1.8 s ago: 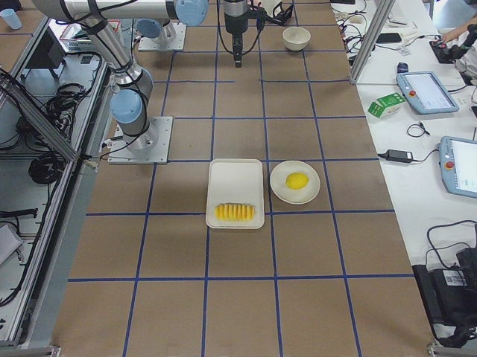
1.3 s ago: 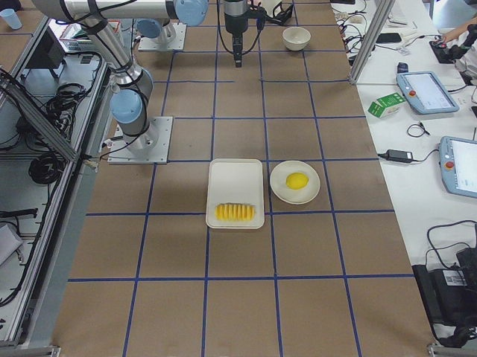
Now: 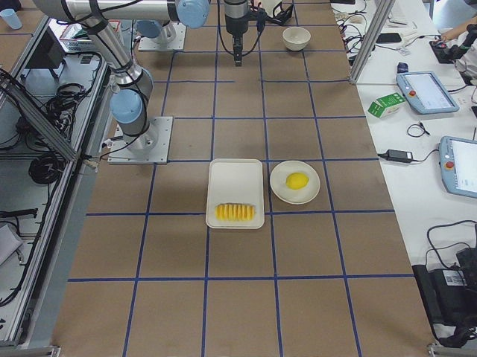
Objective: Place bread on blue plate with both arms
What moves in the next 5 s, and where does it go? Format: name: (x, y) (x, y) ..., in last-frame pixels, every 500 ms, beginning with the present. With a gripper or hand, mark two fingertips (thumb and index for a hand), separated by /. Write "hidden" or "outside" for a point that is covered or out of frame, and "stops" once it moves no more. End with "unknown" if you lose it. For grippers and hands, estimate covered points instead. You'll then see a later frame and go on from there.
ridged yellow bread: (235, 212) (235, 212) (235, 212) (235, 212) (235, 212) (235, 212) (235, 212) (235, 212) (235, 212) (240, 200) (248, 180)
robot's right gripper: (239, 50)/(239, 66) (241, 57)/(241, 73) (245, 83)/(244, 100) (247, 123)/(249, 142) (246, 168)/(247, 189) (242, 193)/(242, 213) (240, 198)/(239, 218) (238, 201)/(237, 221) (234, 205)/(234, 220) (235, 209)/(234, 214) (244, 196)/(244, 199)

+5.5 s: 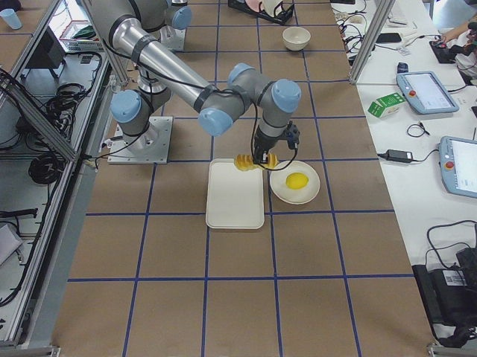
ridged yellow bread: (256, 161) (258, 129) (258, 109) (258, 99) (257, 91) (256, 83) (254, 74) (261, 75) (269, 77) (273, 76) (271, 72)
blue plate: hidden hidden hidden hidden hidden hidden (274, 62) (268, 73) (266, 78) stops
robot's left gripper: outside outside outside outside outside (267, 23)/(267, 23) (264, 48)/(264, 48) (259, 63)/(259, 63) (257, 62)/(263, 64) (268, 41)/(278, 44) (270, 8)/(277, 15)
robot's right gripper: (255, 161)/(255, 164) (258, 124)/(258, 126) (258, 105)/(258, 107) (258, 97)/(258, 99) (258, 90)/(258, 92) (256, 79)/(256, 81) (254, 72)/(254, 73) (260, 74)/(260, 76) (269, 77)/(269, 79) (273, 77)/(274, 78) (270, 71)/(270, 73)

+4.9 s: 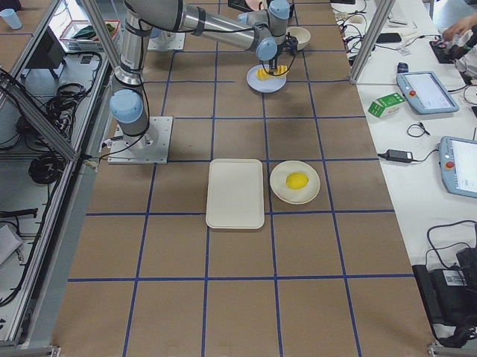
ridged yellow bread: (272, 72) (265, 71) (265, 75) (265, 78) (265, 82) stops
human hand: (451, 38)/(444, 39) (454, 43)/(448, 45) (454, 44)/(448, 45) (454, 43)/(448, 45) (454, 43)/(448, 45) (449, 38)/(443, 38) (443, 32)/(437, 30) stops
robot's left gripper: (270, 13)/(278, 20) outside outside outside outside outside outside outside outside outside outside
robot's right gripper: (271, 72)/(271, 74) (265, 71)/(265, 72) (263, 69)/(263, 74) (268, 60)/(268, 73) (275, 59)/(274, 73) (261, 51)/(258, 66) (252, 46)/(248, 60) stops

